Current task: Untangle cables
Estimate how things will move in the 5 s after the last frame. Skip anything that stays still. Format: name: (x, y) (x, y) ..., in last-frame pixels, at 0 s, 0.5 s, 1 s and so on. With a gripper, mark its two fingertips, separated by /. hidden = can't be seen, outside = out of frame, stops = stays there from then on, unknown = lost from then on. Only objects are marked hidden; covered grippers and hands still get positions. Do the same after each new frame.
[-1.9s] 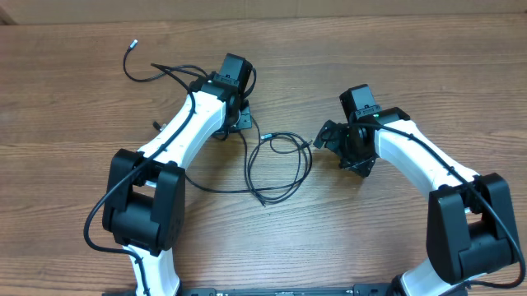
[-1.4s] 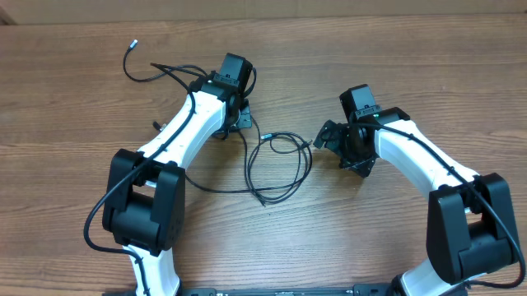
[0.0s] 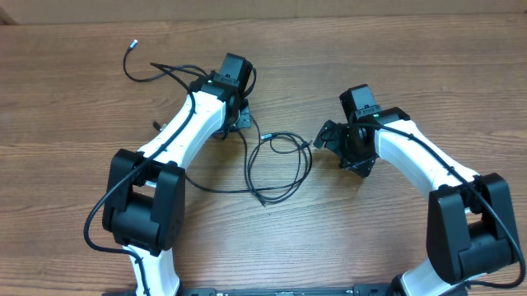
robot's left gripper: (229, 123)/(230, 123) (235, 126)/(237, 125) (234, 126)/(238, 125) (236, 126)/(236, 126) (236, 126)/(236, 126) (233, 126)/(234, 125) (211, 127)/(232, 123) (160, 141)/(192, 120) (148, 149)/(170, 127) (177, 124)/(177, 124) (177, 123)/(183, 119)
robot's right gripper: (319, 146)/(350, 166) (318, 146)/(350, 166) (319, 146)/(350, 166) (319, 146)/(350, 166) (319, 146)/(350, 166) (319, 146)/(350, 166) (318, 146)/(350, 166) (311, 132)/(338, 150) (281, 79)/(299, 85) (249, 70)/(271, 73) (325, 134)/(348, 141)

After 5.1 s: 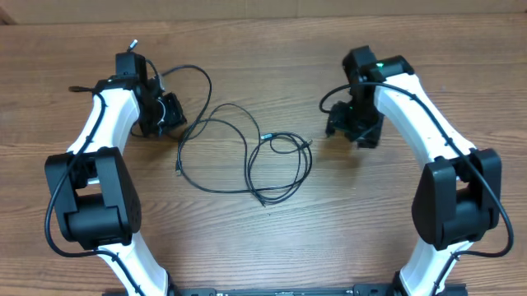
black cable with silver plugs: (219, 136) (219, 136) (219, 136) (219, 136) (219, 136) (219, 136) (219, 136) (218, 136) (216, 136) (224, 130) (239, 141)
robot's left gripper: (175, 127)/(185, 121) (164, 80)/(180, 74) (173, 67)/(184, 62) (160, 58)/(187, 42) (171, 79)/(194, 65) (171, 103)/(192, 93) (188, 98)/(205, 95) (190, 111)/(208, 111) (199, 109)/(199, 109) (192, 69)/(192, 69) (244, 135)/(244, 135)
robot's right gripper: (330, 137)/(359, 146) (335, 118)/(369, 134) (332, 103)/(365, 119) stops

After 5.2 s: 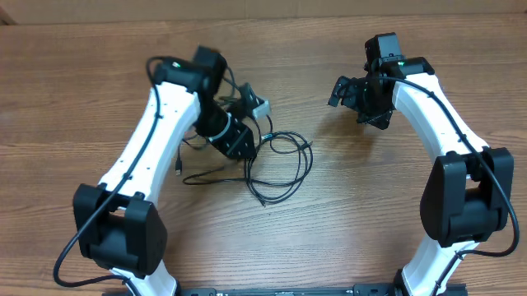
black cable with silver plugs: (245, 148) (256, 129) (259, 121) stops
robot's left gripper: (250, 156)/(255, 159) (225, 169)/(245, 175) (248, 160)/(265, 165) (271, 161)/(293, 172) (266, 168)/(299, 184) (267, 170)/(299, 186) (268, 170)/(299, 186) (273, 168)/(298, 181) (271, 166)/(302, 181) (275, 170)/(298, 182) (278, 174)/(293, 181)

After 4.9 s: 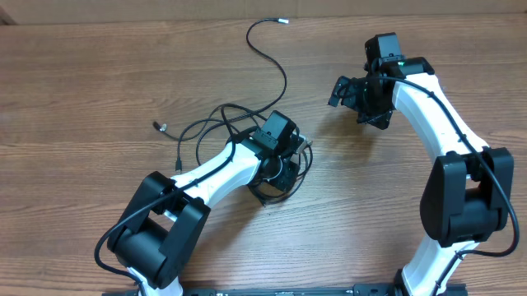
black cable with silver plugs: (258, 121) (258, 121) (258, 121) (257, 122) (256, 123) (256, 123) (257, 123) (258, 122) (265, 121) (277, 123) (277, 123)
robot's left gripper: (279, 173)/(293, 181) (280, 176)/(290, 181) (281, 175)/(291, 179) (287, 175)/(288, 175) (279, 161)/(297, 169) (284, 162)/(292, 166) (291, 168)/(292, 168) (296, 155)/(296, 155) (281, 134)/(283, 135) (252, 139)/(266, 144) (254, 164)/(263, 166)

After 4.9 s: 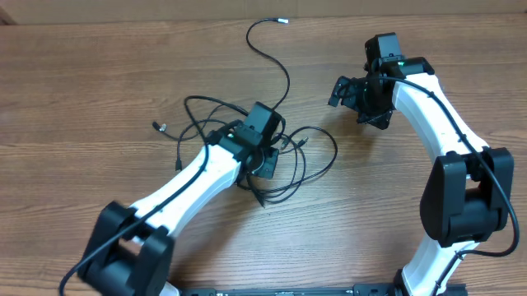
black cable with silver plugs: (277, 123) (277, 123) (277, 123) (277, 123) (277, 123) (277, 123) (277, 123) (276, 124) (272, 127) (268, 131) (270, 154)
thin black cable: (243, 147) (243, 147) (241, 145) (240, 145) (240, 145) (240, 145) (240, 146) (242, 143) (248, 127) (254, 112) (247, 139)
black cable with black plugs: (249, 160) (249, 160) (247, 159) (247, 159) (247, 159) (247, 159) (247, 159) (248, 160) (250, 165) (252, 170) (253, 171)
robot's left gripper: (255, 161)/(263, 163) (249, 165)/(261, 168) (249, 156)/(262, 158) (249, 148)/(261, 150) (244, 161)/(255, 163) (258, 168)/(269, 169) (264, 171)/(274, 172) (272, 176)/(272, 176) (283, 126)/(283, 126) (273, 69)/(273, 69) (238, 68)/(238, 68)

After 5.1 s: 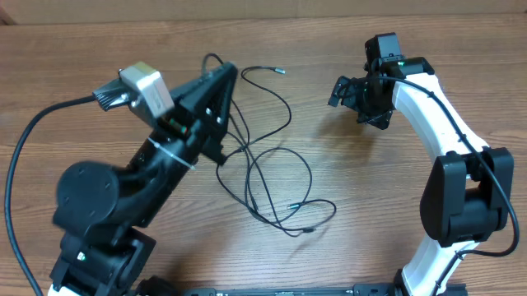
black cable with silver plugs: (270, 160) (281, 150) (279, 140) (279, 137) (281, 140) stops
thin black cable: (245, 146) (262, 153) (241, 112) (207, 100) (170, 104) (146, 105) (115, 129) (99, 143) (92, 150) stops
robot's left gripper: (230, 65)/(230, 65) (275, 91)/(275, 91) (248, 42)/(248, 43) (152, 20)/(152, 20) (135, 27)/(135, 27) (111, 32)/(111, 32) (84, 81)/(84, 81) (44, 163)/(44, 163) (29, 197)/(44, 161) (63, 212)/(74, 175) (118, 160)/(140, 130)

